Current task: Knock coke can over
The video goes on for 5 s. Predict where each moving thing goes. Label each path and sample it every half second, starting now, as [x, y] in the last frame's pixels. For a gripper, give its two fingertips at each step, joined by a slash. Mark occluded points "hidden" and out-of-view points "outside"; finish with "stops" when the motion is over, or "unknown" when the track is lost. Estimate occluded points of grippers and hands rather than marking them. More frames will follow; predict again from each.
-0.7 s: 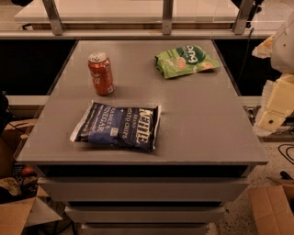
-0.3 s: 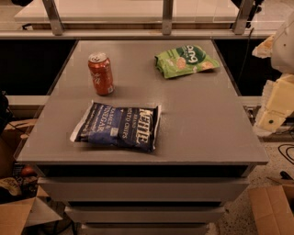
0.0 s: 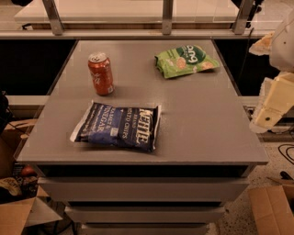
robot gripper: [256, 129]/[250, 50] [229, 113]/[222, 44] [209, 106]/[201, 44] [197, 104]/[192, 46] [183, 99]/[181, 40] [162, 90]/[163, 34] [139, 84]/[139, 33] [127, 86]/[127, 37] [115, 88]/[115, 41] [105, 89]/[106, 44] [98, 86]/[97, 49]

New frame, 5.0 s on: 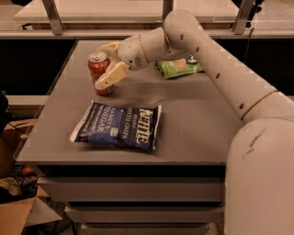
red coke can: [101, 74] [102, 73] [110, 72] [120, 69] [125, 63] [128, 62] [128, 64] [128, 68] [127, 71] [127, 72] [125, 73]
robot gripper: [98, 86]/[97, 49] [95, 79]/[100, 52] [102, 76]/[108, 52] [112, 74]/[116, 50] [119, 72]/[118, 46] [122, 73]/[118, 48] [124, 76]/[116, 52] [126, 80]/[115, 55] [126, 83]/[113, 58] [127, 84]/[113, 59] [124, 86]/[112, 60]

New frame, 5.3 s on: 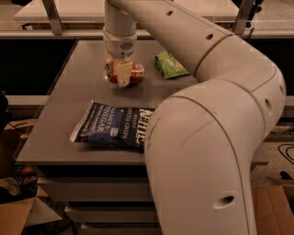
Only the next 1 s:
red coke can: [124, 73] [122, 76] [121, 79]
robot gripper: [123, 86]/[111, 61] [128, 90]/[109, 58] [133, 94]/[107, 55]

